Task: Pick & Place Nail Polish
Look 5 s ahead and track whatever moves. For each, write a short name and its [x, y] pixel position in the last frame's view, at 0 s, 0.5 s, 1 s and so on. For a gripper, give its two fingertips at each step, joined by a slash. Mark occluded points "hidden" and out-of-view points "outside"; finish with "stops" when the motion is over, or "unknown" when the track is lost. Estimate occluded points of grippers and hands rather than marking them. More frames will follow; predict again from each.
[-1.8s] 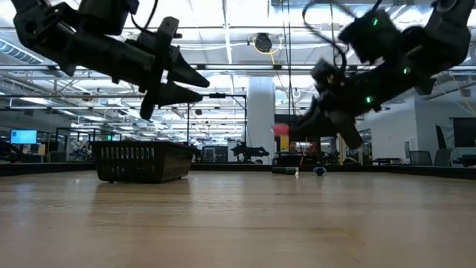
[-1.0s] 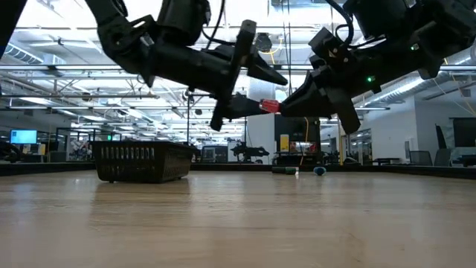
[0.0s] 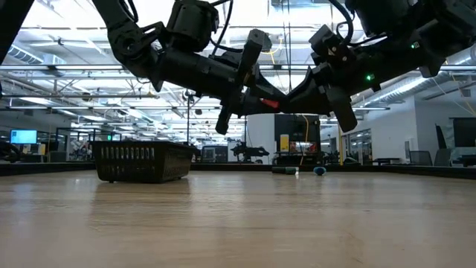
red nail polish bottle: [277, 104] [263, 92] [204, 107] [170, 122] [161, 132] hidden hidden hidden hidden hidden hidden
black plastic basket: [143, 162] [143, 162] [143, 162] [143, 162] [143, 162] [141, 159] [141, 158] [146, 160] [151, 162] stops
robot's left gripper: [286, 105]/[288, 100] [276, 85]/[278, 82] [217, 91]/[219, 89] [163, 131]/[166, 130] [161, 134]/[165, 132] [154, 147]/[159, 145] [148, 158]/[167, 147] [176, 130]/[195, 110] [171, 110]/[194, 100] [173, 116]/[196, 105] [172, 119]/[194, 107]
robot's right gripper: [283, 108]/[282, 105] [284, 113]/[288, 104] [302, 97]/[306, 93] [308, 96]/[313, 93] [308, 95]/[313, 93] [308, 96]/[313, 93] [308, 96]/[313, 93] [308, 98]/[315, 98] [322, 155]/[332, 157] [314, 167]/[325, 167] [326, 174]/[334, 170]

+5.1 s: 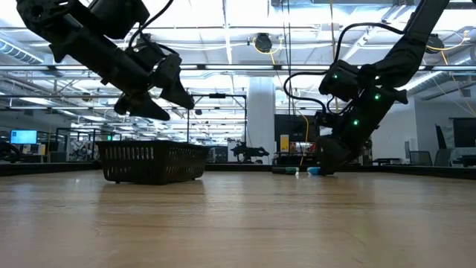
blue nail polish bottle: [318, 171] [316, 171] [314, 171] [293, 131] [280, 106] [280, 105] [280, 105] [281, 107] [281, 107] [273, 98] [251, 73]
robot's left gripper: [173, 119]/[195, 108] [173, 120]/[195, 108] [172, 122]/[194, 109] [180, 127]/[203, 107] [238, 109]/[251, 72] [286, 112]/[302, 74] [288, 113]/[303, 83] [289, 111]/[298, 92] [291, 108]/[295, 100] [292, 102]/[294, 97] [269, 70]/[270, 66]
robot's right gripper: [326, 174]/[334, 170] [329, 175]/[332, 174] [324, 171]/[325, 170] [303, 128]/[303, 127] [293, 112]/[293, 110] [293, 110]/[292, 109] [294, 112]/[294, 110] [294, 112]/[293, 111] [295, 114]/[294, 112] [295, 115]/[294, 112] [300, 99]/[301, 97]

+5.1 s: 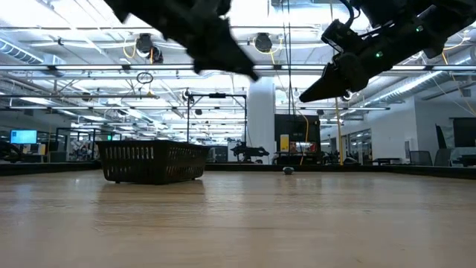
blue nail polish bottle: [247, 69] [164, 115] [141, 132] hidden hidden hidden hidden hidden hidden hidden hidden
dark green nail polish bottle: [288, 170] [288, 170] [288, 170] [288, 170] [288, 170] [287, 170] [283, 170] [272, 170] [267, 170] stops
robot's left gripper: [256, 70]/[258, 67] [172, 118]/[174, 118] [145, 130]/[148, 130] [139, 131]/[151, 130] [150, 123]/[167, 126] [170, 120]/[185, 123] stops
robot's right gripper: [301, 98]/[302, 97] [300, 96]/[301, 95] [300, 96]/[301, 95] [300, 96]/[301, 95] [297, 104]/[304, 105] [289, 148]/[298, 149] [280, 171]/[289, 171] [281, 176]/[286, 173] [288, 180]/[289, 179] [284, 179]/[288, 176] [268, 173]/[273, 171]

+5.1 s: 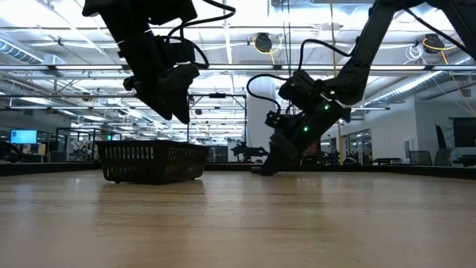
dark green nail polish bottle: [264, 170] [262, 170] [259, 170] [258, 132] [247, 91] [241, 67] [242, 70] [243, 73] [243, 70] stops
robot's left gripper: [173, 122]/[188, 124] [173, 122]/[188, 124] [175, 121]/[192, 123] [200, 112]/[217, 107] [214, 99]/[230, 89] [183, 79]/[199, 73] [199, 82]/[216, 67] [228, 77]/[246, 55] [238, 71]/[254, 45] [250, 72]/[264, 44] [253, 68]/[255, 64]
robot's right gripper: [268, 177]/[273, 175] [274, 191]/[276, 189] [276, 194]/[277, 192] [252, 132]/[253, 134] [248, 78]/[246, 82] [221, 76]/[220, 81] [228, 89]/[228, 89] [239, 76]/[240, 73] [235, 63]/[237, 60] [236, 64]/[238, 61] [239, 69]/[240, 64]

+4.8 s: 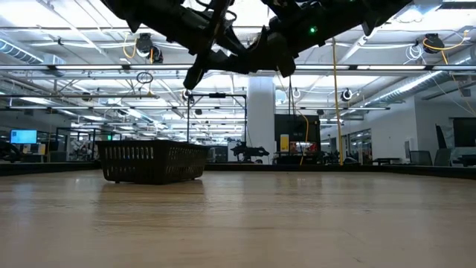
dark green nail polish bottle: [242, 67] [232, 78] [199, 105] [170, 125] hidden hidden hidden hidden hidden hidden hidden
robot's left gripper: [253, 68]/[257, 59] [242, 78]/[244, 74] [200, 101]/[203, 98] [166, 134]/[174, 131] [171, 131]/[182, 128] [151, 61]/[158, 57] [122, 83]/[123, 74] [118, 97]/[117, 89] stops
robot's right gripper: [237, 65]/[239, 61] [251, 83]/[253, 78] [280, 82]/[282, 79] [295, 69]/[298, 69] [298, 67]/[301, 66] [323, 43]/[325, 44] [353, 44]/[350, 50] [379, 35]/[372, 44] [377, 65]/[371, 72] [372, 72]/[366, 79] [371, 77]/[366, 83]

